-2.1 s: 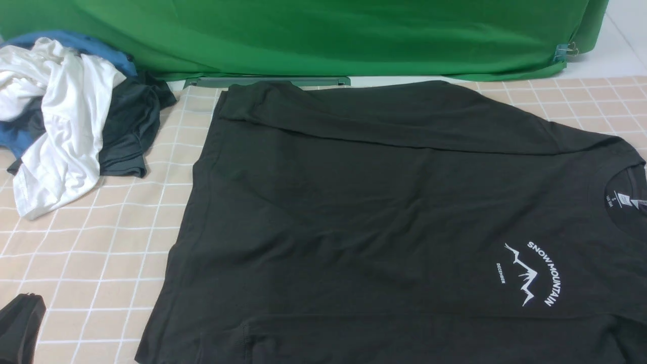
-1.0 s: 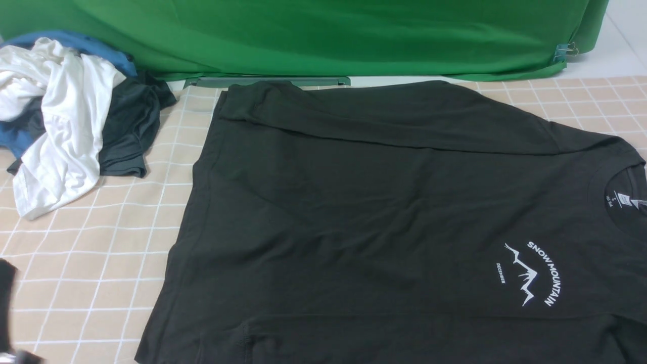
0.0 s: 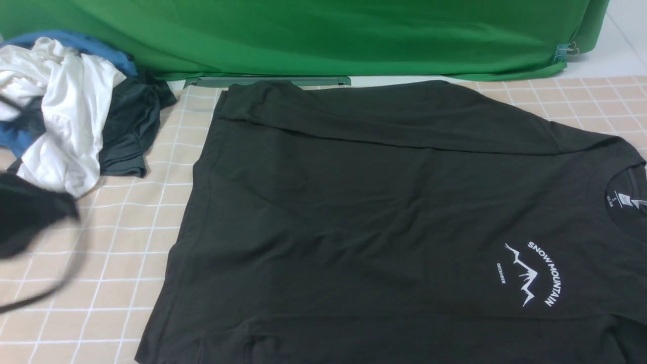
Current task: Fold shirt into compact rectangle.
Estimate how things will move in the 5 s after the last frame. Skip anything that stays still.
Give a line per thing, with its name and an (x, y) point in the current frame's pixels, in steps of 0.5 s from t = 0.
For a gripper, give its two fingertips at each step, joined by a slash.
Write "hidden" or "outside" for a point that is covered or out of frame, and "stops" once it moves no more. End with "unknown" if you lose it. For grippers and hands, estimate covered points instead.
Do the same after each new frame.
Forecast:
dark long-sleeve shirt: (399, 237) (399, 237) (399, 237) (399, 237) (399, 237) (398, 234) (389, 225) (384, 221) stops
robot's left gripper: (63, 206)/(65, 205) (167, 328)/(169, 329) (191, 332)/(203, 336) (196, 338)/(226, 353) (210, 352)/(212, 353) (199, 227)/(202, 228) (203, 141)/(205, 142) (200, 152)/(203, 154) (196, 97)/(223, 106) (202, 86)/(226, 85) (221, 96)/(242, 96)

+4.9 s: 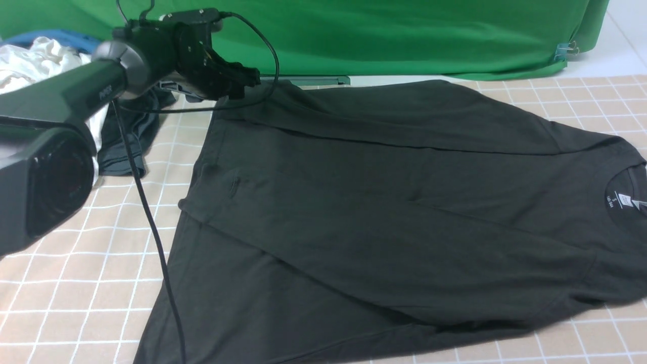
dark long-sleeve shirt: (384, 221) (384, 221) (384, 221) (383, 223) (382, 225) (382, 225) (381, 226) (381, 226) (381, 226) (375, 231) (358, 242)
robot's left gripper: (220, 93)/(241, 92) (224, 105)/(243, 105) (227, 93)/(229, 93) (208, 72)/(210, 72) (201, 146)/(204, 146) (190, 207)/(193, 207) (159, 226)/(188, 230) (166, 309)/(190, 314) (139, 356)/(173, 360) (141, 363)/(176, 362) (132, 353)/(135, 352)
robot's right gripper: outside outside outside outside outside outside outside (624, 239)/(633, 237) (620, 230)/(628, 229) (620, 229)/(628, 228) (624, 238)/(633, 236)

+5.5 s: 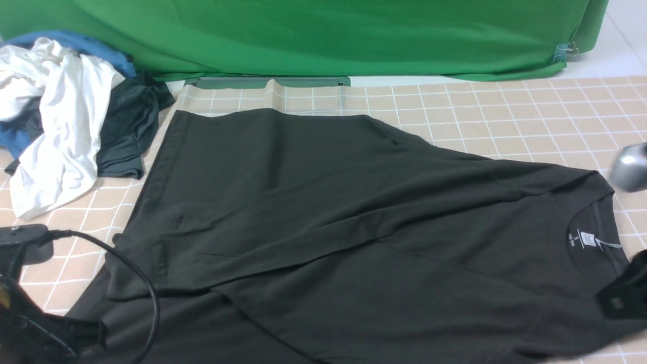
dark long-sleeve shirt: (342, 254) (344, 254) (347, 253) (351, 252) (355, 250) (355, 224) (357, 201) (359, 179) (364, 185) stops
robot's left gripper: outside outside outside outside outside (85, 182)/(89, 182) (153, 76)/(156, 75) (172, 80)/(175, 79) (143, 63)/(171, 64) (246, 129)/(247, 129) (242, 99)/(243, 99)
robot's right gripper: (608, 304)/(622, 300) (490, 356)/(526, 334) outside/(512, 352) (509, 362)/(511, 360) outside (555, 241)/(558, 239) (520, 152)/(522, 151) (479, 136)/(482, 134) (484, 112)/(503, 102) (489, 80)/(492, 80) (486, 90)/(489, 89)

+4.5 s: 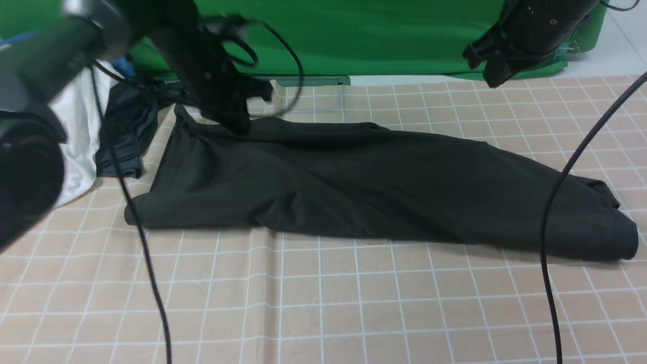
dark long-sleeve shirt: (364, 185) (364, 184) (364, 184) (364, 185) (366, 185) (374, 184) (370, 185) (370, 185) (370, 185) (370, 187) (347, 200)
robot's left gripper: (246, 129)/(247, 129) (242, 99)/(243, 99) (170, 113)/(172, 113) (175, 206)/(177, 206) (156, 205)/(158, 205) (156, 205)/(157, 205) (154, 201)/(156, 201) (137, 191)/(139, 191) (132, 221)/(175, 222) (166, 226)/(170, 226) (97, 262)/(101, 262)
robot's right gripper: (489, 80)/(492, 80) (486, 90)/(489, 89) (558, 132)/(570, 128) (557, 178)/(590, 170) (558, 188)/(564, 186) (578, 153)/(582, 152) (567, 148)/(589, 142) (614, 119)/(617, 119) (565, 111)/(568, 111) (557, 116)/(560, 115) (591, 168)/(594, 167)

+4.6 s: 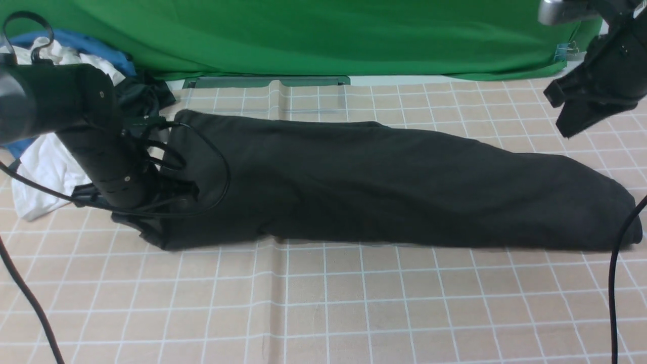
dark long-sleeve shirt: (370, 187) (341, 203) (323, 213) (323, 213) (356, 210) (349, 207) (311, 204) (289, 209) (267, 215) stops
robot's left gripper: (161, 230)/(165, 230) (95, 271)/(100, 271) (73, 255)/(112, 256) (107, 213)/(121, 213) (94, 200)/(103, 200) (103, 203)/(111, 202) (94, 191)/(103, 191) (92, 188)/(102, 187) (92, 188)/(102, 187) (92, 176)/(103, 175) (146, 169)/(163, 166)
robot's right gripper: (562, 127)/(564, 127) (589, 174)/(593, 173) (578, 180)/(628, 178) (558, 219)/(591, 218) (611, 200)/(618, 200) (617, 132)/(626, 131) (390, 89)/(397, 88) (251, 155)/(258, 153) (169, 190)/(177, 189) (193, 161)/(223, 153) (360, 87)/(363, 86)

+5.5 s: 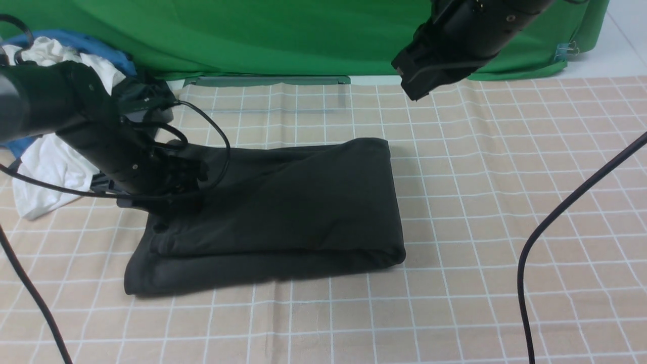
dark long-sleeve shirt: (269, 215) (263, 214) (253, 213) stops
robot's left gripper: (170, 208)/(199, 205) (184, 190)/(188, 190) (137, 161)/(141, 161) (124, 164)/(143, 161) (169, 232)/(170, 232) (158, 253)/(159, 253) (110, 173)/(111, 172) (47, 159)/(50, 159) (47, 163)/(49, 163) (47, 161)/(49, 161) (40, 156)/(42, 156)
robot's right gripper: (410, 90)/(412, 88) (406, 82)/(409, 80) (405, 80)/(408, 78) (393, 109)/(395, 108) (338, 232)/(341, 231) (375, 256)/(377, 254) (452, 50)/(455, 49) outside outside outside outside

